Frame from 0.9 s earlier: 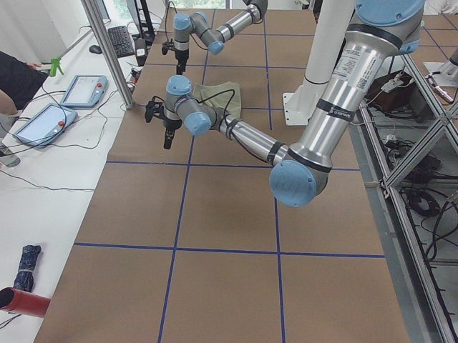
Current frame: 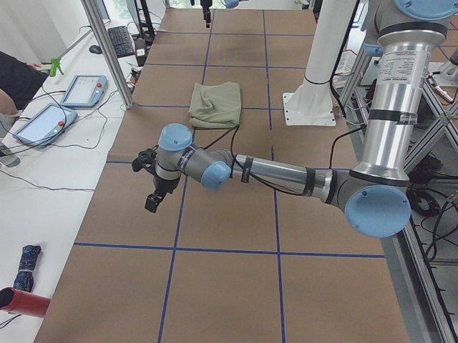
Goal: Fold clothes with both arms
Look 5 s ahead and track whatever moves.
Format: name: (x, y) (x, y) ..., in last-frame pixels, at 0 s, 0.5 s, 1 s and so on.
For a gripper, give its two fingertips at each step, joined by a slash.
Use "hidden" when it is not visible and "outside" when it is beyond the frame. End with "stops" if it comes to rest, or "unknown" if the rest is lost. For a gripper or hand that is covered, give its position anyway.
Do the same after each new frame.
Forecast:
robot's left gripper: (153, 210)/(169, 193) (161, 257)/(179, 236) (171, 282)/(187, 259) (181, 294)/(194, 269) (182, 265)/(192, 240) (193, 246)/(201, 221) (194, 245)/(202, 220) (193, 248)/(201, 223) (195, 247)/(197, 221) stops
robot's right gripper: (208, 29)/(206, 22) (222, 12)/(219, 6) (228, 12)/(225, 6) (230, 12)/(228, 7) (230, 12)/(228, 6) (230, 12)/(229, 6) (234, 10)/(233, 5) stops

